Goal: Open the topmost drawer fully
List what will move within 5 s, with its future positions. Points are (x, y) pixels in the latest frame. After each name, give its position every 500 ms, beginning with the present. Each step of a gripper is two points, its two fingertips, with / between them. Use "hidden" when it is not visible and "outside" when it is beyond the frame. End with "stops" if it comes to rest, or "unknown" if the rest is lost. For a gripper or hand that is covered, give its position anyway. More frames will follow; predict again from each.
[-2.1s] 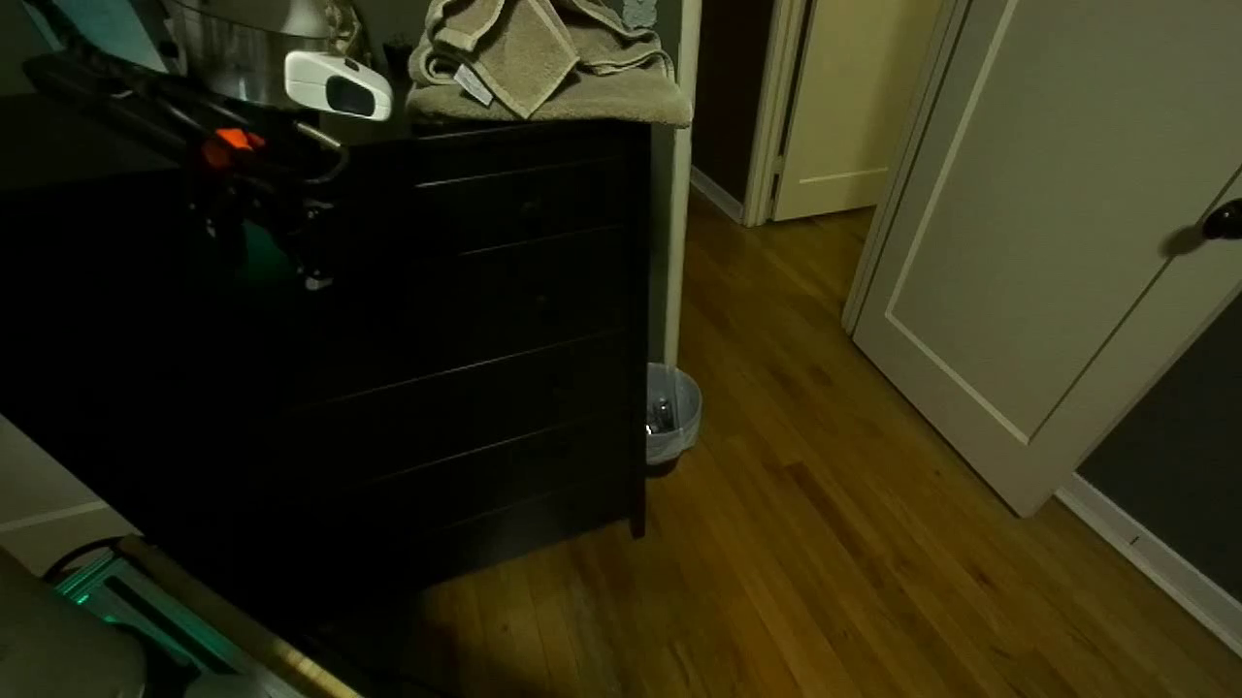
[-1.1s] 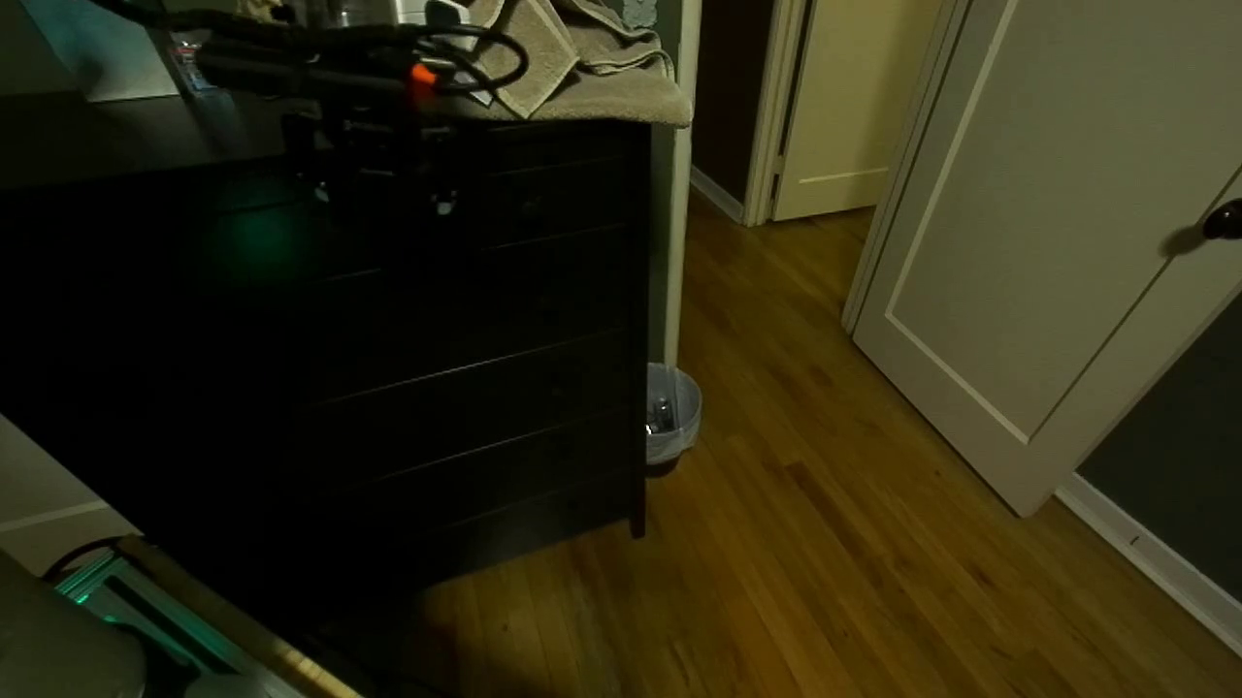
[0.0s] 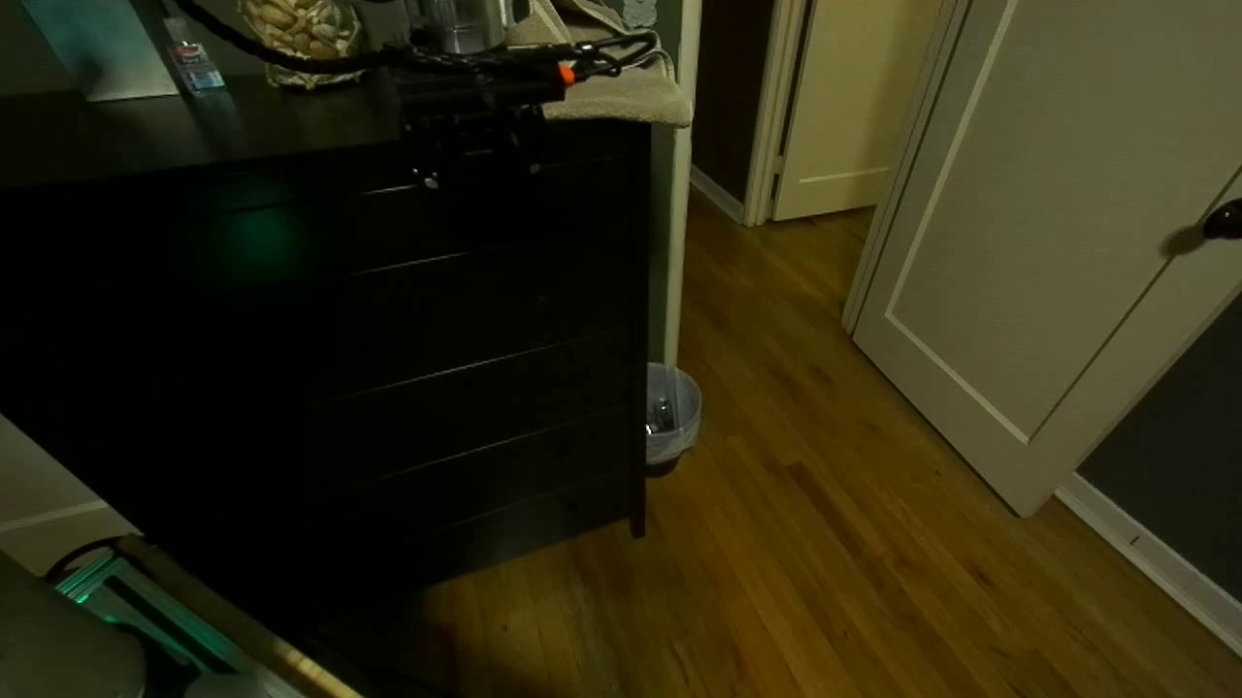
gripper: (527, 190)/(454, 204) (547, 179)/(477, 196) (554, 186)/(488, 199) (555, 199)/(494, 209) (546, 211)/(513, 216) (551, 208)/(521, 214) (538, 225)/(528, 228) (535, 228)/(532, 229) (548, 195)/(518, 206) (555, 170)/(510, 187) (556, 187)/(515, 201)

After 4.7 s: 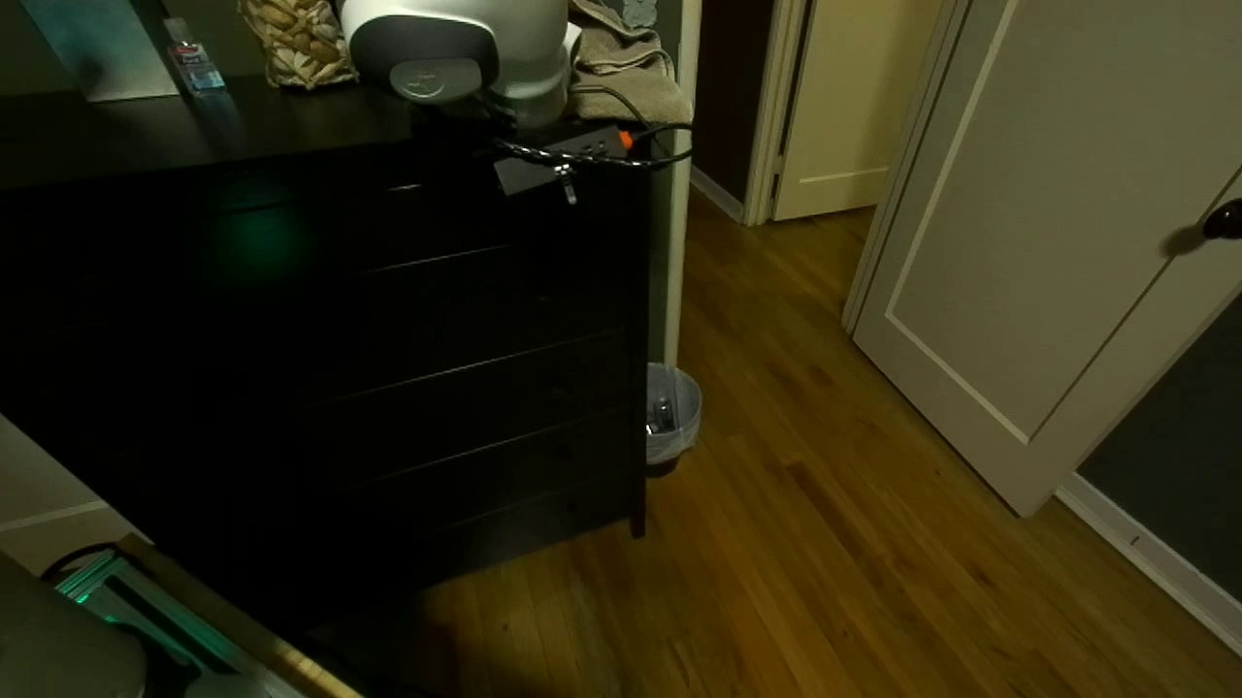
black dresser drawer with white interior: (322, 239) (322, 239) (322, 239) (322, 239) (322, 239) (322, 239) (322, 239) (322, 239) (322, 241) (325, 253) (330, 269)
gripper: (555, 177)/(512, 192) (556, 194)/(514, 207) (545, 204)/(513, 214) (543, 213)/(511, 222) (556, 210)/(514, 221) (566, 202)/(508, 221) (560, 212)/(523, 223) (538, 223)/(525, 226) (533, 228)/(529, 230) (542, 243)/(538, 244) (563, 284)/(558, 285)

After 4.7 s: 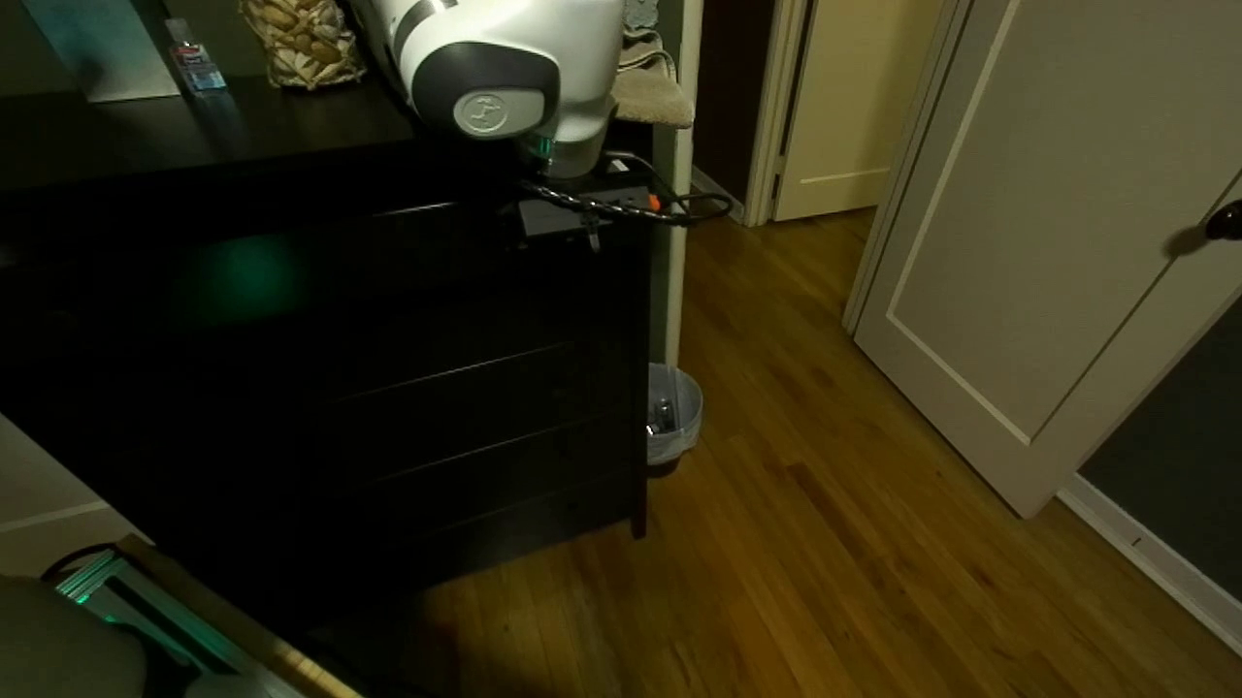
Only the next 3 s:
black dresser drawer with white interior: (326, 258) (332, 275) (338, 292) (344, 308) stops
gripper: (548, 254)/(543, 255) (573, 301)/(568, 302) (591, 330)/(585, 331) (637, 327)/(595, 337) (663, 216)/(552, 235) (564, 114)/(462, 112) (517, 89)/(417, 87)

